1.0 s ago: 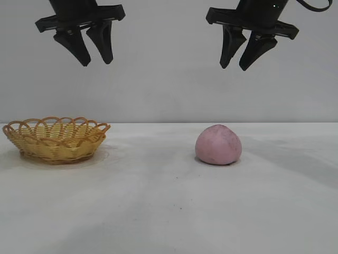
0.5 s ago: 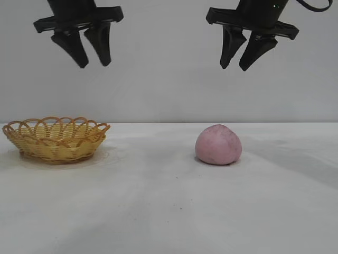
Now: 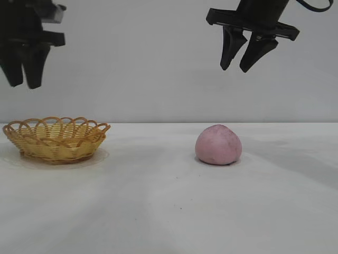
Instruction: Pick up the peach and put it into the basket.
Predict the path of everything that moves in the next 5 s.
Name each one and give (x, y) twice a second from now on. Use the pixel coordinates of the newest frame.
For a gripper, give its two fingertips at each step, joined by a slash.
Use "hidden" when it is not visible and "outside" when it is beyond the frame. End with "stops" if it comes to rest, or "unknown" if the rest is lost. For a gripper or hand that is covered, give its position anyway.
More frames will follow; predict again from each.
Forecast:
yellow wicker basket: (57, 140) (57, 140) (83, 138) (112, 143) (118, 146) (120, 148) stops
left gripper: (15, 86)/(34, 88) (13, 115)/(31, 117) (37, 134)/(46, 132) (50, 139)/(65, 133) (35, 118)/(63, 112) (5, 90)/(40, 90) outside outside outside outside outside
right gripper: (224, 70)/(245, 72) (224, 71)/(245, 73) (224, 71)/(245, 73) (225, 72)/(246, 74) (226, 73)/(246, 75) (227, 74)/(247, 76) (226, 74)/(246, 76) (222, 73)/(243, 77) (219, 80)/(239, 84) (217, 103)/(236, 108) (216, 126)/(233, 132)

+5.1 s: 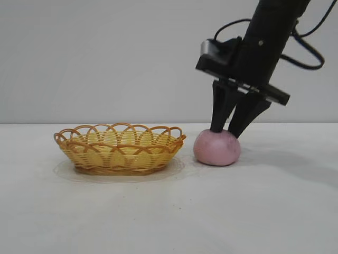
pink peach: (217, 147) (207, 122) (145, 83) (131, 133) (133, 139) (134, 142) stops
right gripper: (215, 132)/(232, 138) (206, 110)/(215, 108) (145, 70)/(154, 67) (140, 118)/(150, 116) (219, 106)/(240, 107) (296, 103)/(326, 106) (334, 71)/(337, 73) outside outside outside outside

